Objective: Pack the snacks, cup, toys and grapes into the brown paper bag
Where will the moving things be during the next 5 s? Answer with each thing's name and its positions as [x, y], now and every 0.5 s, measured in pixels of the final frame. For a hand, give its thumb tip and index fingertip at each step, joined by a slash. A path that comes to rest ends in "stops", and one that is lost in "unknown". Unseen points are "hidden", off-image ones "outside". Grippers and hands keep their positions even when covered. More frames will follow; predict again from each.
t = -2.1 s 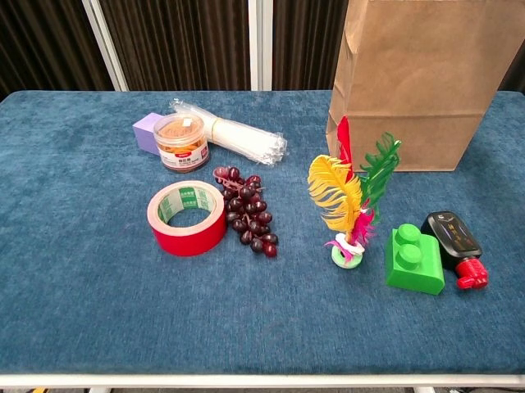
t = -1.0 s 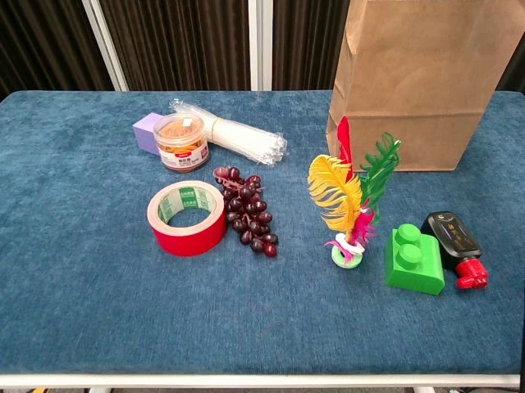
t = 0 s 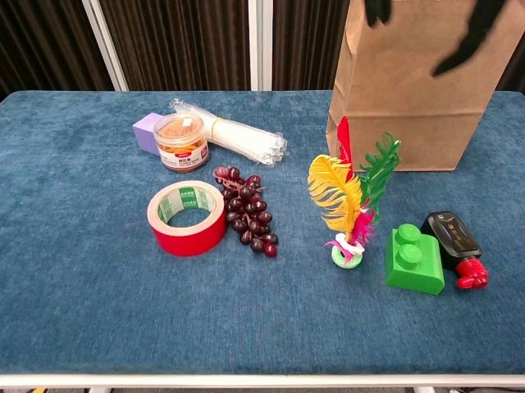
green toy block: [414, 259] [414, 259] [414, 259] [414, 259] [414, 259] [414, 259] [414, 259] [412, 255] [428, 157] [450, 2] hidden
white and black robot hand: [435, 74]/[372, 24] [514, 185]/[448, 134] [508, 246]/[457, 187] [471, 263]/[432, 195] [446, 282]/[417, 213] [429, 292]/[402, 222] [413, 296]/[387, 227] [411, 289]/[390, 225] [430, 183]/[406, 136] [455, 16]/[427, 0] outside

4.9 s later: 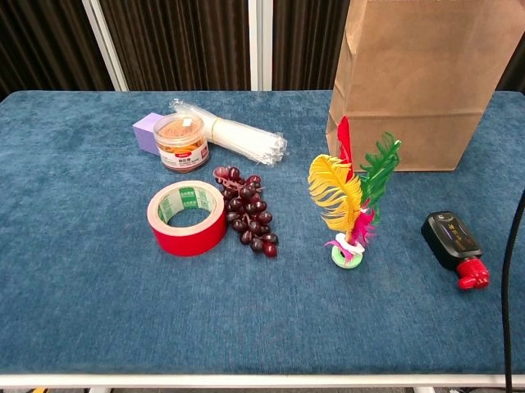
white and black robot hand: outside outside outside outside outside [432, 31]/[373, 0] [506, 127]/[443, 86] [523, 220]/[469, 187] [523, 247]/[463, 219] [523, 242]/[441, 214] [500, 249]/[415, 226]

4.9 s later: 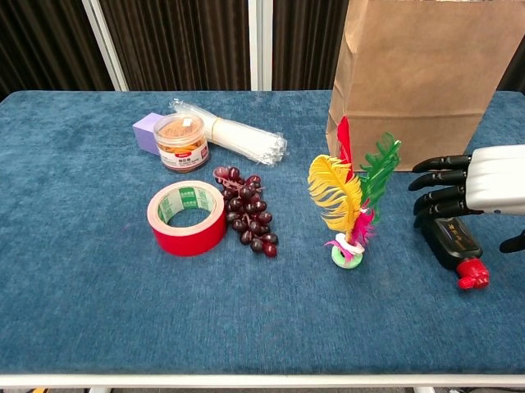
black bottle with red cap: [454, 247] [454, 247] [457, 247] [469, 242] [471, 190] hidden hidden hidden hidden hidden hidden
white and black robot hand: [502, 248]/[417, 225] [490, 255]/[407, 234] [486, 260]/[416, 242] [489, 260]/[442, 250] [486, 213]/[451, 206] outside outside outside outside outside outside

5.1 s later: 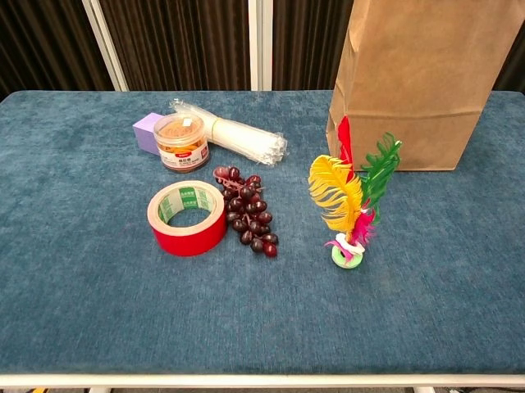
colorful feather shuttlecock: [352, 196] [352, 196] [352, 196] [352, 196] [352, 196] [347, 194] [349, 194] [375, 193] [383, 169] [351, 82] [317, 2]
white and black robot hand: outside outside outside [445, 173]/[359, 97] [409, 178]/[323, 94] [381, 219]/[299, 148] [378, 230]/[309, 179] [374, 216]/[342, 179] [362, 185]/[352, 155] [347, 152]/[338, 120] outside

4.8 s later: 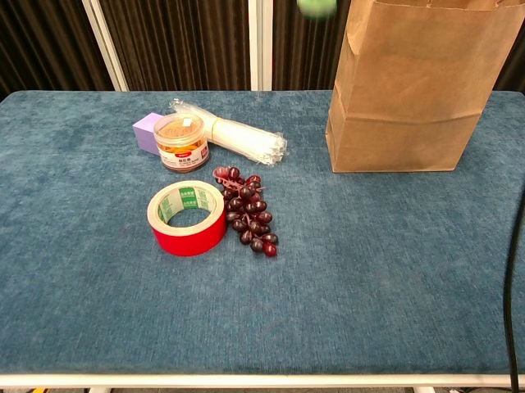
colorful feather shuttlecock: [317, 2] hidden hidden [453, 2] [427, 20] stops
white and black robot hand: outside outside outside outside outside outside outside [314, 119]/[235, 46] [292, 177]/[222, 132] [272, 204]/[204, 169] [278, 217]/[211, 185]

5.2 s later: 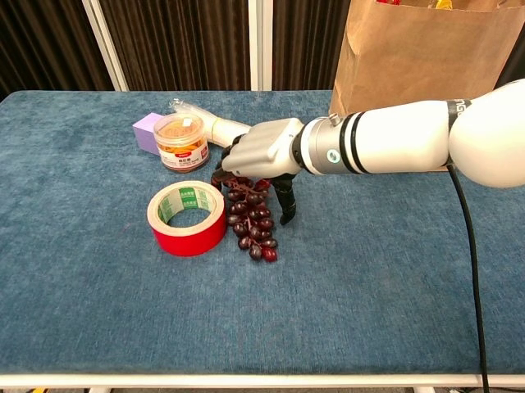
bunch of dark red grapes: [249, 214] [258, 217] [268, 208] [276, 187] [235, 95] hidden hidden hidden hidden hidden hidden
white and black robot hand: [284, 222]/[217, 189] [294, 222]/[244, 195] [293, 202]/[254, 181] [297, 179]/[264, 161] [259, 91]/[227, 63] outside outside outside outside outside outside

